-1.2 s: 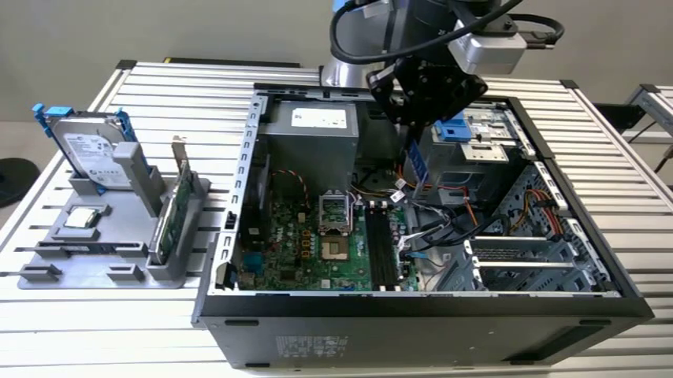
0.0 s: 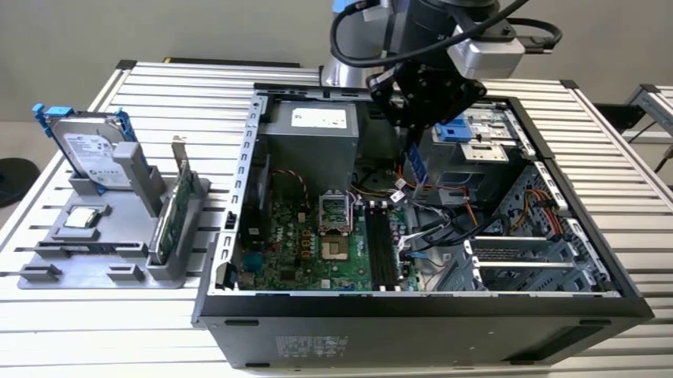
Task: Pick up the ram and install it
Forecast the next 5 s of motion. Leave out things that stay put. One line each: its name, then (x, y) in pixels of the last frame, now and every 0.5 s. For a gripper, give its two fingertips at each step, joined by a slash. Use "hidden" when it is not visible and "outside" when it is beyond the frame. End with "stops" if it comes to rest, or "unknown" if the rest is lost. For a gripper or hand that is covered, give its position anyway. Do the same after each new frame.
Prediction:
blue RAM stick: (414, 162) (414, 163) (414, 164) (413, 167) (413, 168) (413, 169) (413, 170) stops

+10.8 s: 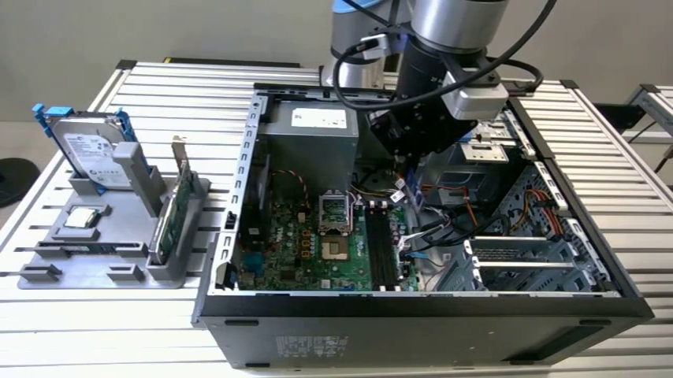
blue RAM stick: (412, 188) (412, 189) (412, 190) (412, 192) (412, 192) (412, 192) (411, 194) (408, 196) (405, 201) (403, 205) (401, 208)
gripper: (405, 172)/(405, 172) (405, 173)/(405, 173) (405, 174)/(405, 174) (404, 175)/(404, 175) (404, 176)/(404, 176) (404, 176)/(404, 176) (404, 176)/(404, 176) (403, 179)/(403, 179) (402, 184)/(402, 184) (400, 187)/(400, 187) (399, 190)/(399, 190)

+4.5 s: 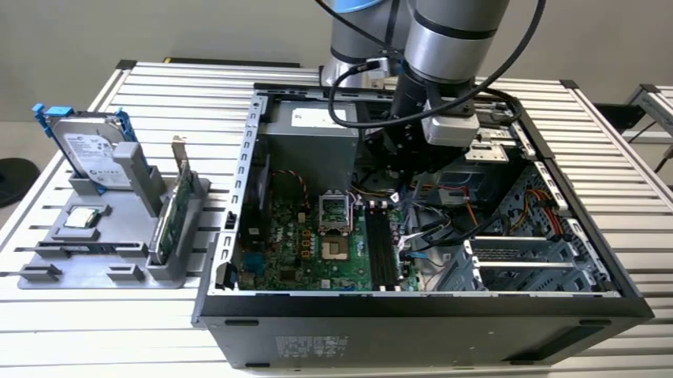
blue RAM stick: (403, 205) (401, 208) (399, 210) (397, 213) (396, 215) (395, 218) (394, 220) (394, 223) (395, 226) (395, 228) (396, 232)
gripper: (400, 187)/(400, 187) (399, 190)/(399, 190) (398, 192)/(398, 192) (398, 195)/(398, 195) (397, 197)/(397, 197) (396, 199)/(396, 199) (396, 201)/(396, 201) (395, 203)/(395, 203) (395, 205)/(395, 205) (394, 209)/(394, 209) (395, 214)/(395, 214)

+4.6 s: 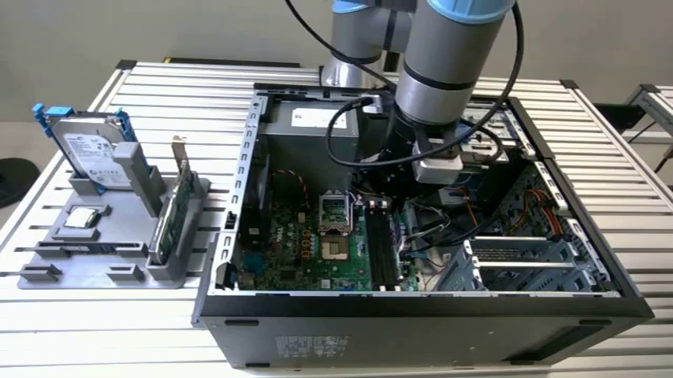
blue RAM stick: (395, 229) (396, 233) (397, 237) (397, 241) (396, 243) (396, 246) (396, 249) stops
gripper: (394, 210)/(394, 210) (395, 217)/(395, 217) (396, 223)/(396, 223) (395, 224)/(395, 224) (394, 227)/(394, 227) (394, 230)/(394, 230) (394, 233)/(394, 233) (394, 235)/(394, 235) stops

